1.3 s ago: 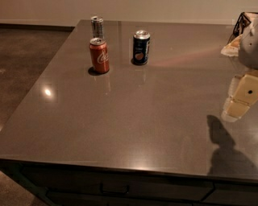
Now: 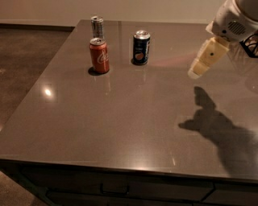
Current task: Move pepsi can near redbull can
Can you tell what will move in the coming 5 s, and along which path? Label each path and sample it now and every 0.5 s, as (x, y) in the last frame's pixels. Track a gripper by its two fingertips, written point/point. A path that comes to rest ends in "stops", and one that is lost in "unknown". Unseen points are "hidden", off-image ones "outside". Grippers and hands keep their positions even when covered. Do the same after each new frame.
blue Pepsi can: (141, 47) (141, 47) (141, 47) (141, 47) (141, 47) (141, 47) (141, 47) (141, 47) (137, 42) (129, 36) (122, 31)
robot gripper: (192, 76)/(198, 60) (175, 59)/(183, 46) (158, 47)/(168, 35) (145, 45)/(157, 33) (134, 46)/(148, 35) (131, 46)/(146, 35) (128, 46)/(144, 36) (131, 44)/(142, 36) (127, 39)/(137, 32) (119, 32)/(130, 25) (112, 27)/(121, 20)

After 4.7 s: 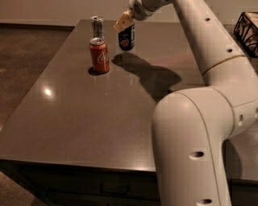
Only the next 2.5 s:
blue Pepsi can: (127, 34) (119, 31) (112, 32) (115, 36) (116, 39) (117, 40)
robot gripper: (116, 30)/(127, 23) (109, 27)/(119, 20) (102, 28)/(112, 21) (104, 33)/(114, 25) (103, 37)/(116, 27) (102, 41)/(118, 27)

